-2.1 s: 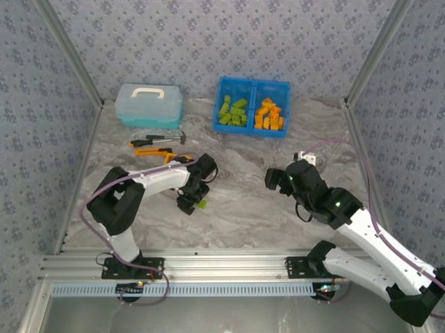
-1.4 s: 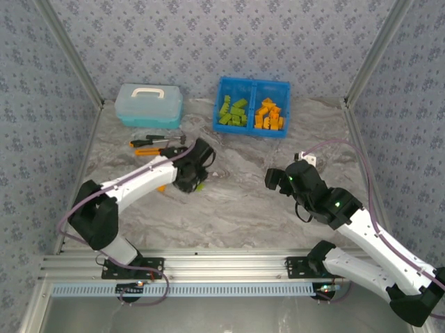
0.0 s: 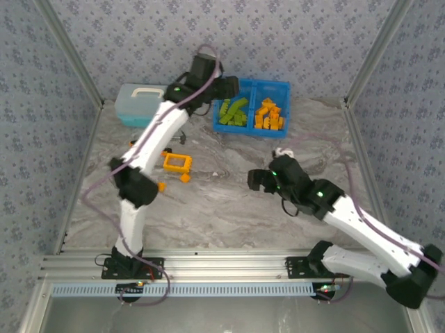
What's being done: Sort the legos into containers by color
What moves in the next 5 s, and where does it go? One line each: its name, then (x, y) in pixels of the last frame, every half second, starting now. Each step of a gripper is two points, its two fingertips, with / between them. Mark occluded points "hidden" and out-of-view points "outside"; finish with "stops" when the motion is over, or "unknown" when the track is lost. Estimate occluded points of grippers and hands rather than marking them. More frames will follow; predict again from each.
small orange lego brick: (185, 178) hidden hidden hidden hidden hidden hidden (262, 112) stops
robot's left gripper: (215, 87)/(234, 85) (139, 159)/(164, 158) (123, 185)/(148, 180) (122, 187)/(149, 181) (125, 184)/(153, 178) (127, 187)/(154, 178) (131, 204)/(153, 188) (146, 199)/(161, 184) (154, 188)/(165, 178) (156, 190)/(160, 186) (164, 172)/(167, 170)
robot's right gripper: (253, 175)/(280, 175) (182, 175)/(203, 166) (178, 181)/(194, 172) (184, 182)/(191, 177) (204, 151)/(212, 148) (260, 108)/(268, 109) (263, 109)/(277, 111) (256, 138)/(277, 137) (260, 148)/(283, 146) stops

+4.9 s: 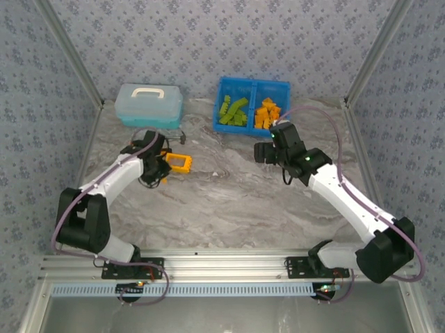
small orange lego brick: (162, 179) hidden hidden hidden (262, 110) stops
orange lego window frame: (177, 163) (177, 163) (177, 163) (177, 163) (177, 163) (177, 163) (177, 163) (178, 163) (197, 142) (274, 87) (274, 93)
robot's left gripper: (160, 178)/(163, 176) (236, 108)/(239, 107) (257, 101)/(260, 100) (252, 94)/(267, 91) (220, 88)/(246, 87) (136, 167)/(164, 164) (138, 204)/(162, 195) (135, 204)/(159, 193) (136, 199)/(159, 188) (147, 194)/(169, 184) (165, 181)/(183, 181)
robot's right gripper: (260, 149)/(283, 148) (285, 160)/(310, 165) (292, 170)/(317, 177) (292, 170)/(317, 178) (262, 174)/(286, 171) (193, 165)/(206, 146) (178, 169)/(186, 150) (176, 174)/(180, 162) (200, 149)/(209, 137) (266, 96)/(281, 94) (267, 100)/(281, 101)

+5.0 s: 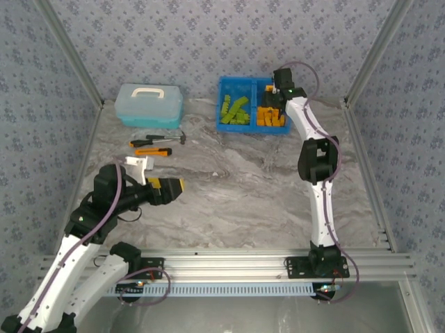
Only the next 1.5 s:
orange lego window frame: (274, 94) (271, 98) (269, 101) (266, 105)
robot's left gripper: (165, 181)/(183, 182) (164, 167)/(184, 169) (131, 167)/(158, 165) (119, 171)/(144, 167)
robot's right gripper: (267, 101)/(281, 101) (267, 93)/(288, 94) (282, 144)/(306, 144) (293, 169)/(317, 169)

